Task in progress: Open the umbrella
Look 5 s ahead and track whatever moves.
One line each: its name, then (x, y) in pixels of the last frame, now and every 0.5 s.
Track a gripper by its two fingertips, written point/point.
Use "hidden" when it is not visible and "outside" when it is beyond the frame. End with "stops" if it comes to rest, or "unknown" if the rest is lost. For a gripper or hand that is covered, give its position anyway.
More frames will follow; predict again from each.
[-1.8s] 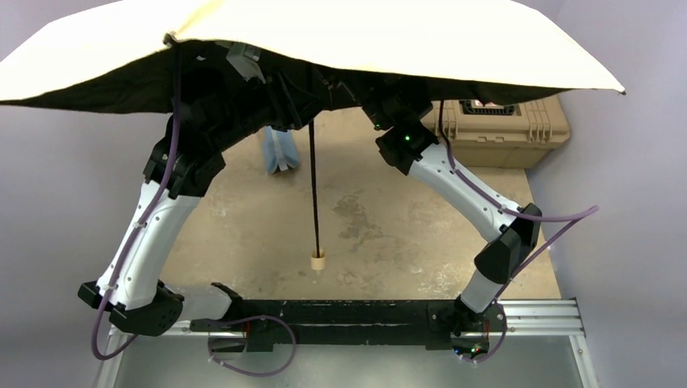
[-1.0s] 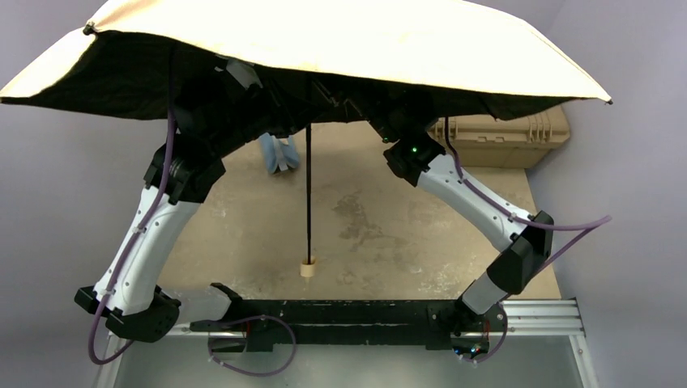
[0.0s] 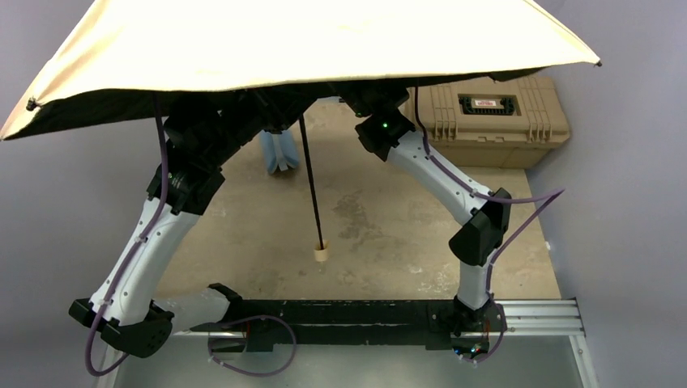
beige umbrella: (297, 60) (293, 62) (318, 51) (349, 60) (367, 65) (410, 65) (444, 98) (460, 137) (465, 147) (450, 95) (402, 57)
robot's left gripper: (317, 100)/(317, 100) (313, 87)/(314, 87) (329, 87)/(331, 87) (346, 155)/(372, 159) (302, 145)/(331, 151) (245, 191)/(279, 195) (181, 207)/(219, 204) (169, 188)/(212, 183) (176, 173)/(220, 170) (257, 177)/(286, 198) (331, 150)/(353, 169)
robot's right gripper: (275, 29)/(274, 30) (259, 2)/(258, 3) outside outside outside outside (427, 37)/(429, 37) (445, 77)/(447, 77) (447, 80)/(449, 80) (448, 14)/(449, 14) (382, 22)/(382, 23)

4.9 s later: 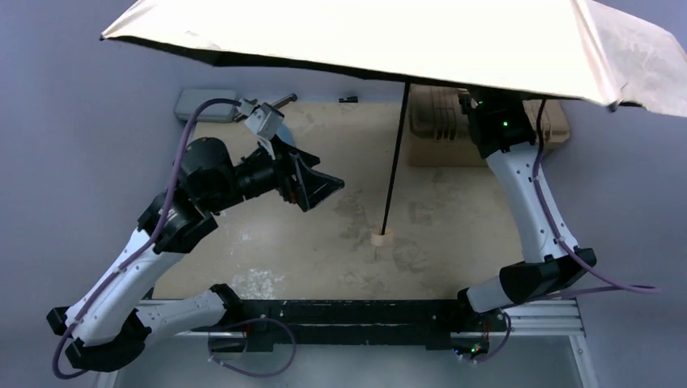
beige umbrella: (410, 56) (369, 62) (345, 69) (347, 74) (345, 79) (332, 79) (339, 64) (346, 64) (344, 68) (349, 69) (355, 69)
robot's left gripper: (320, 159)/(342, 179) (347, 112)/(371, 122) (346, 106)/(370, 112) (328, 104)/(347, 114) (379, 114)/(380, 114) (368, 102)/(368, 102) (374, 101)/(374, 101) (384, 95)/(384, 95) (384, 98)/(384, 98) (381, 98)/(381, 98) (378, 110)/(378, 111)
robot's right gripper: (401, 14)/(401, 14) (348, 39)/(348, 39) (343, 46)/(342, 46) (341, 50)/(340, 50) (339, 52)/(339, 52) (354, 66)/(349, 69) (365, 34)/(359, 36) (362, 29)/(360, 30) (360, 39)/(358, 40) (349, 64)/(346, 65) (339, 35)/(337, 36)

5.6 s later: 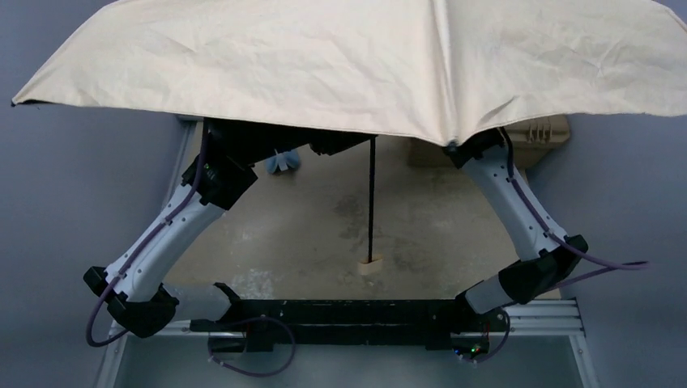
beige umbrella: (363, 71) (360, 93) (357, 112) (350, 113) (342, 115) (324, 113) (315, 109) (328, 101) (353, 101) (373, 116) (376, 107)
robot's left gripper: (364, 127)/(375, 129) (372, 113)/(389, 120) (374, 116)/(375, 116) (369, 112)/(370, 112) (373, 115)/(374, 115) (349, 92)/(350, 92) (359, 94)/(360, 94) (366, 96)/(367, 97) (385, 115)/(385, 116) (389, 134)/(390, 135) (381, 136)/(382, 136)
robot's right gripper: (358, 28)/(358, 28) (345, 43)/(346, 44) (337, 65)/(338, 66) (346, 74)/(346, 74) (336, 59)/(336, 59) (298, 23)/(298, 23) outside outside outside (376, 27)/(368, 31) (365, 56)/(363, 61)

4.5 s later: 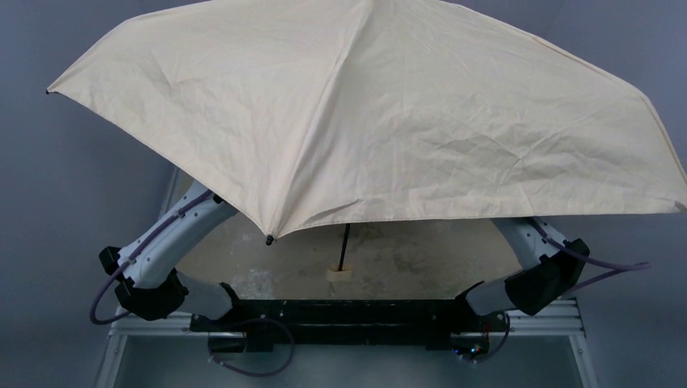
beige umbrella: (374, 116) (376, 107) (355, 102) (334, 98) (336, 88) (390, 67) (401, 89) (375, 75) (369, 45) (384, 52) (398, 66)
robot's left gripper: (390, 134)/(390, 134) (381, 136)/(382, 136) (371, 133)/(372, 133) (345, 101)/(346, 101) (356, 105)/(357, 106) (366, 115)/(368, 116) (368, 166)/(396, 178) (380, 187)/(383, 189) (383, 184)/(383, 184) (394, 191)/(394, 191) (382, 191)/(399, 203)
robot's right gripper: (376, 26)/(368, 30) (365, 56)/(363, 60) (351, 49)/(351, 49) outside outside outside outside outside outside outside outside

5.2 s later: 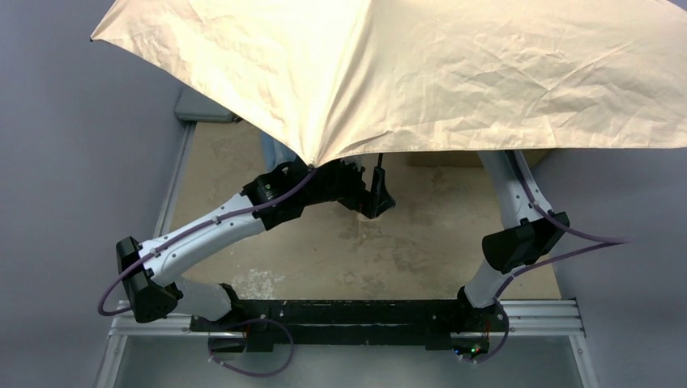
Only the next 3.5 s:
beige umbrella: (404, 73) (408, 80) (415, 87) (438, 106) (450, 136) (455, 152) (459, 161) (459, 164)
robot's left gripper: (367, 190)/(393, 206) (338, 182)/(367, 196) (314, 165)/(347, 176) (211, 173)/(251, 178) (157, 174)/(200, 174) (169, 172)/(213, 171) (175, 174)/(218, 172) (181, 174)/(223, 171)
robot's right gripper: outside outside outside (409, 43)/(409, 43) (416, 67)/(417, 67) (424, 74)/(426, 74) (431, 88)/(432, 87) (430, 88)/(431, 88)

